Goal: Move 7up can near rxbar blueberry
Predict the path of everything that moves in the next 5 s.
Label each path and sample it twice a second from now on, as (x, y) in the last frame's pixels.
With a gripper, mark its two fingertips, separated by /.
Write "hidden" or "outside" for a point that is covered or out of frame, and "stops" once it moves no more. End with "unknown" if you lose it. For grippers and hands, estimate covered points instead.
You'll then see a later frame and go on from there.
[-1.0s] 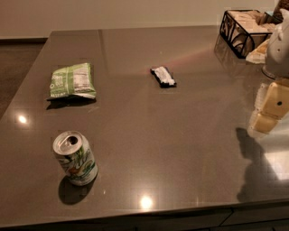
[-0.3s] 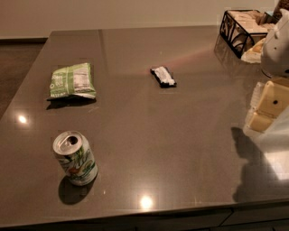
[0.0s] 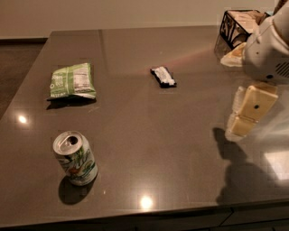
green and silver 7up can: (76, 159) (76, 159) (76, 159) (76, 159) (76, 159) (75, 159) (83, 152) (94, 140) (118, 116) (141, 98) (163, 80)
robot gripper with yellow fingers: (232, 138)/(222, 62) (194, 152)/(182, 73) (153, 166)/(142, 86) (116, 184)/(113, 100) (88, 193)/(90, 112) (64, 198)/(70, 125) (61, 182)/(70, 123) (69, 155)/(79, 115) (96, 122)/(107, 92) (121, 99)/(133, 75) (145, 77)/(158, 58)

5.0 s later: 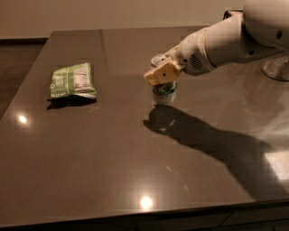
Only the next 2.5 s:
green and silver 7up can: (163, 80) (169, 75) (172, 75) (176, 77) stops
robot gripper with yellow fingers: (145, 77)/(158, 58) (152, 71)/(164, 55) (158, 71)/(170, 56) (163, 72)/(175, 58) (163, 74)/(176, 58) (162, 76)/(177, 58)

